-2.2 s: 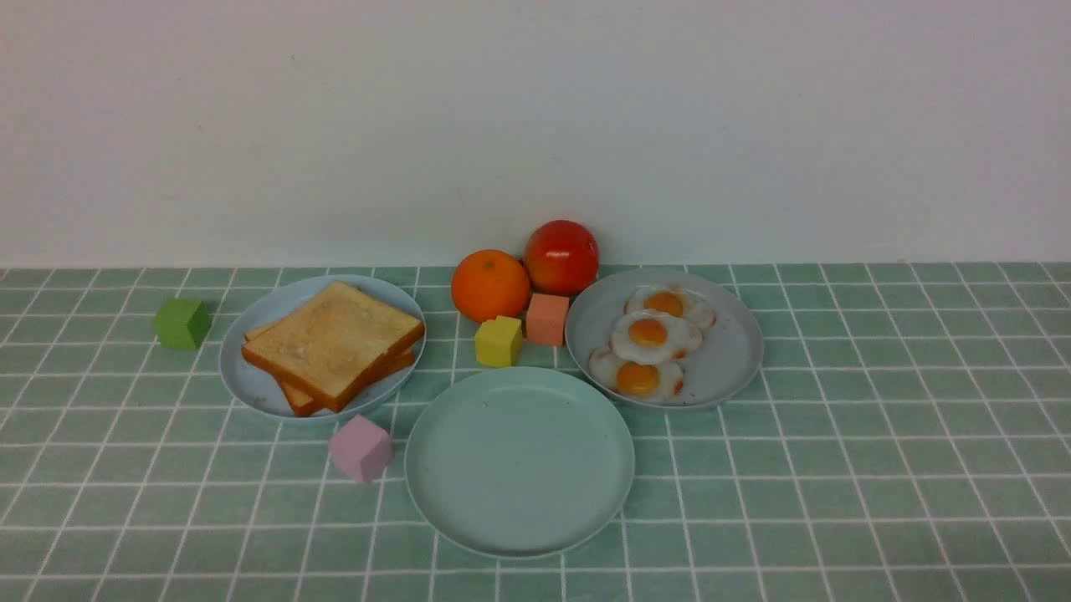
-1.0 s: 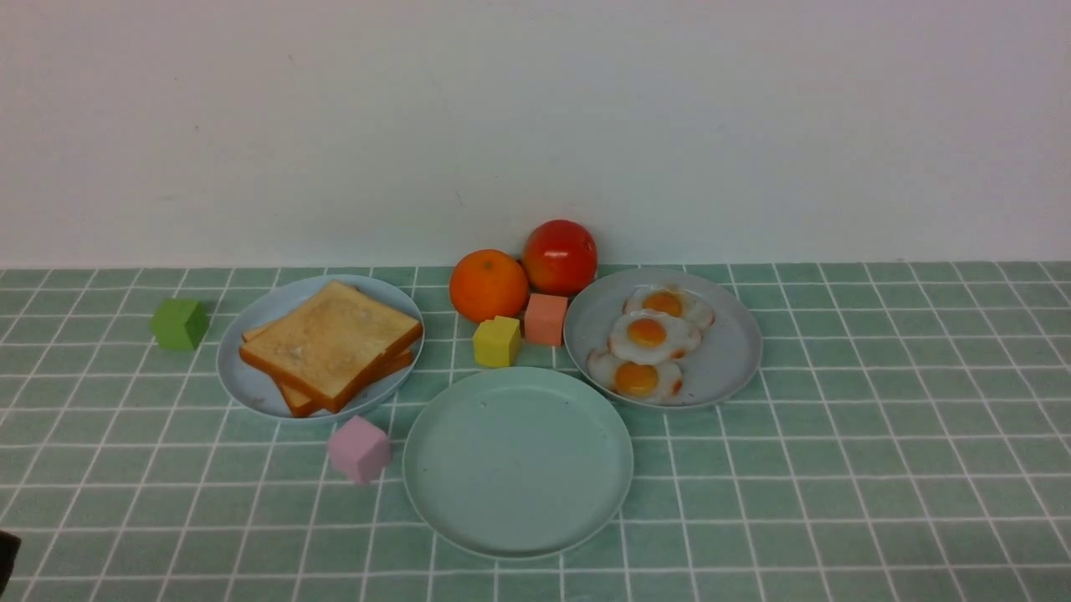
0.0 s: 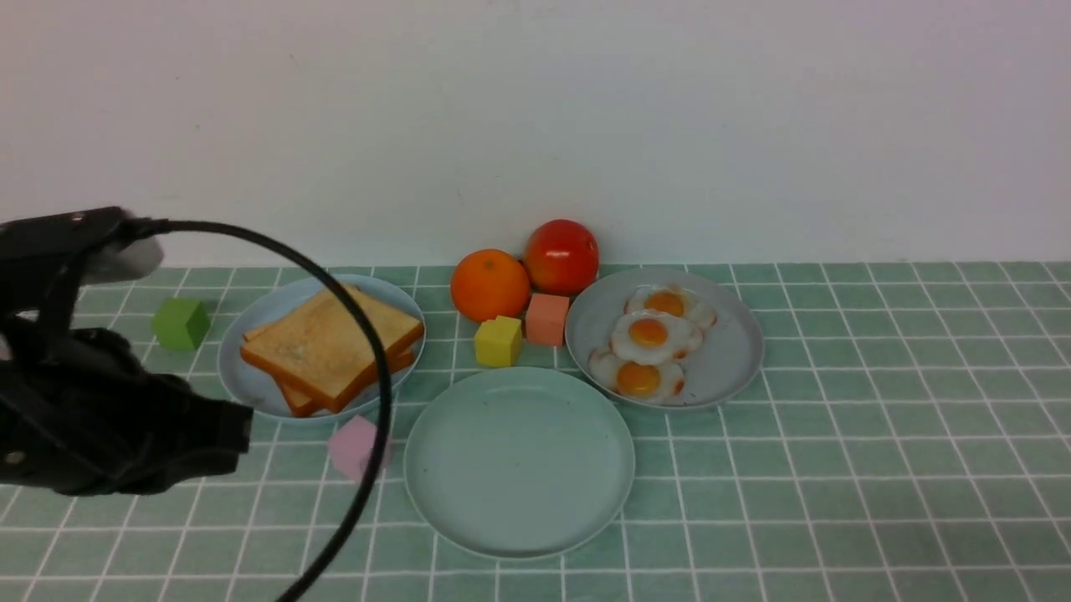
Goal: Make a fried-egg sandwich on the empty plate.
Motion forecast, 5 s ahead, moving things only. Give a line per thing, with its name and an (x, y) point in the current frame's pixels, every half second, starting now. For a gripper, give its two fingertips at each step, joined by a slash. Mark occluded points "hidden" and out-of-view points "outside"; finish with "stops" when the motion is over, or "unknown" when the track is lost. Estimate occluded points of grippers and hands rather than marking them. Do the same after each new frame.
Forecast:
toast slice: (333, 343) (333, 343) (333, 343) (330, 343) (375, 355) (494, 386) (520, 447) (522, 453) stops
robot's left gripper: (225, 453)/(226, 453) (337, 360)/(337, 360) (343, 333)/(372, 348) (337, 358)/(371, 381) (347, 344)/(355, 349) (499, 388)/(506, 396) (533, 467)/(538, 476) (517, 436)/(552, 486) (518, 289)/(528, 295) (312, 378)/(313, 378) (327, 369)/(327, 369)
robot's right gripper: outside outside outside outside outside outside outside outside (954, 410)/(992, 399) (759, 335)/(789, 349) (697, 331)/(726, 350)

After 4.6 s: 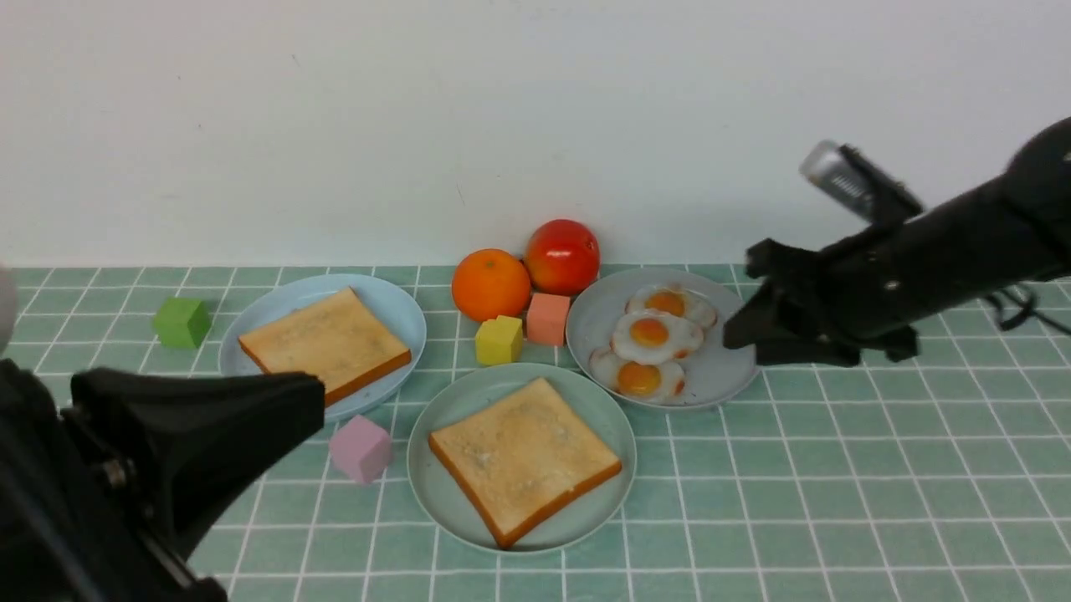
fried egg: (653, 336) (653, 336) (653, 336) (649, 326) (646, 316) (625, 330) (577, 382) (528, 434) (519, 447) stops
robot's left gripper: (312, 403)/(312, 403) (327, 369)/(327, 369) (327, 369)/(327, 369) (327, 369)/(327, 369) (327, 369)/(328, 370) (314, 423)/(314, 423) (289, 446)/(291, 447) (290, 448)/(292, 450) (274, 481)/(278, 484) (341, 463)/(341, 463) (305, 353)/(311, 356)
robot's right gripper: (726, 336)/(756, 352) (692, 332)/(720, 351) (681, 335)/(707, 357) (675, 326)/(700, 348) (684, 334)/(689, 339) (682, 237)/(688, 241) (566, 396)/(573, 399) (553, 416)/(560, 421) (614, 366)/(655, 386) (911, 306)/(912, 305) (995, 369)/(998, 368)

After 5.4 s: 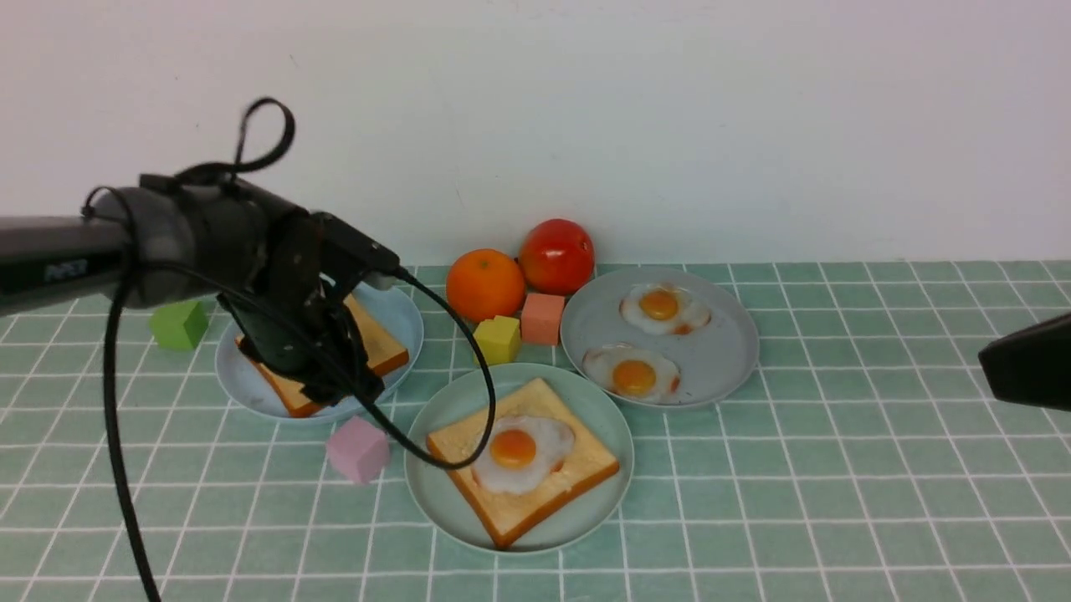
toast slice: (325, 351) (321, 348) (320, 277) (374, 311) (442, 372) (510, 433) (526, 447) stops
robot's left gripper: (302, 369)/(338, 394) (317, 376)/(339, 395) (313, 306)/(319, 311) (508, 437)/(514, 445) (526, 458)/(532, 465) (532, 468)/(538, 475) (528, 456)/(549, 484) (532, 433)/(554, 461) (390, 352)/(390, 352) (259, 568)/(259, 569) outside
robot's right gripper: (995, 370)/(999, 368) (985, 381)/(989, 379) (995, 386)/(1000, 382) outside outside outside outside outside outside outside outside

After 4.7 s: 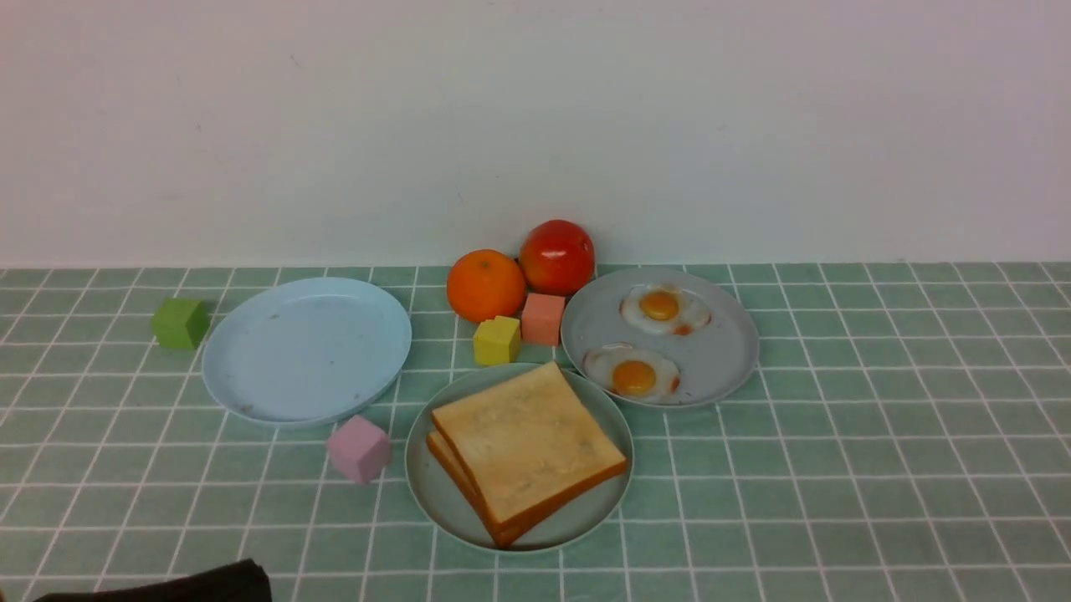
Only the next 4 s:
robot's left gripper: (258, 588)/(258, 588) outside outside outside outside (62, 545)/(62, 545) outside stops

